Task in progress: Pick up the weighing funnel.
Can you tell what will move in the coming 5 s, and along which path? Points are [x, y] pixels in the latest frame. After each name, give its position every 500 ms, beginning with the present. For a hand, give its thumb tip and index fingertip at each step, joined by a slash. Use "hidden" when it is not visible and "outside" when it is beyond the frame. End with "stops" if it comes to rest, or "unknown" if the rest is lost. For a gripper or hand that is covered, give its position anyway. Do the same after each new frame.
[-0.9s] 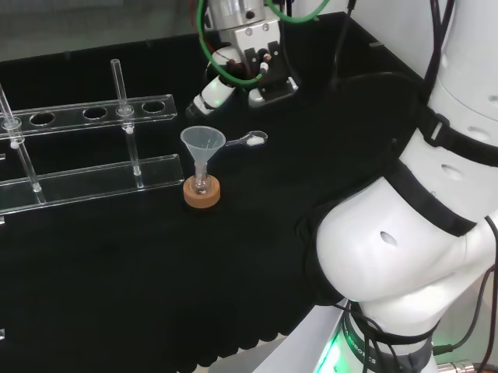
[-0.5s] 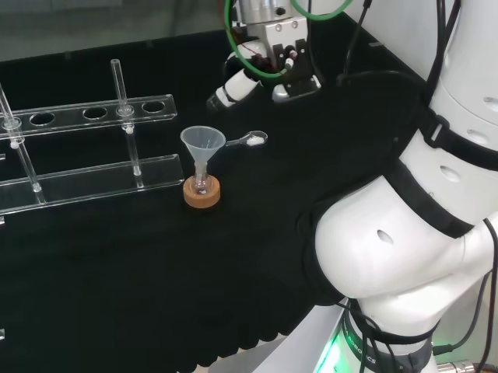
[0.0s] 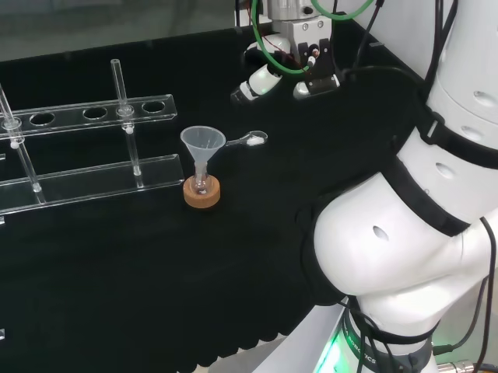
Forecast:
white and black robot hand: [246, 68]/[234, 98] [253, 73]/[244, 103] [257, 82]/[252, 110] [261, 92]/[259, 118] [259, 99]/[259, 125] [258, 108]/[258, 133] [255, 113]/[255, 137] [253, 118]/[253, 141] [251, 122]/[251, 145] stops

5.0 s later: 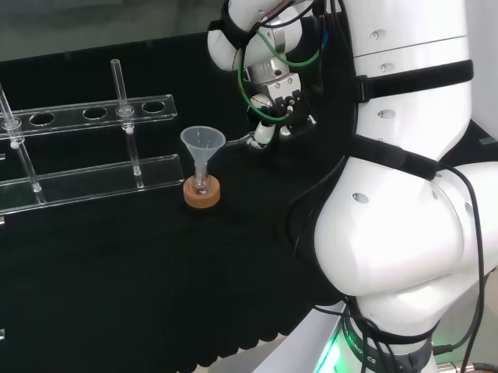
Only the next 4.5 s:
clear glass weighing funnel: [247, 140] [247, 140] [247, 140] [247, 140] [247, 140] [247, 140] [247, 140] [247, 141] [251, 140] [254, 129]
white and black robot hand: [252, 126]/[252, 148] [251, 127]/[251, 149] [251, 127]/[251, 150] [251, 127]/[251, 150] [251, 129]/[252, 151] [252, 130]/[253, 151] [252, 132]/[252, 151] [254, 134]/[254, 150] [258, 132]/[259, 148] [261, 121]/[263, 138]

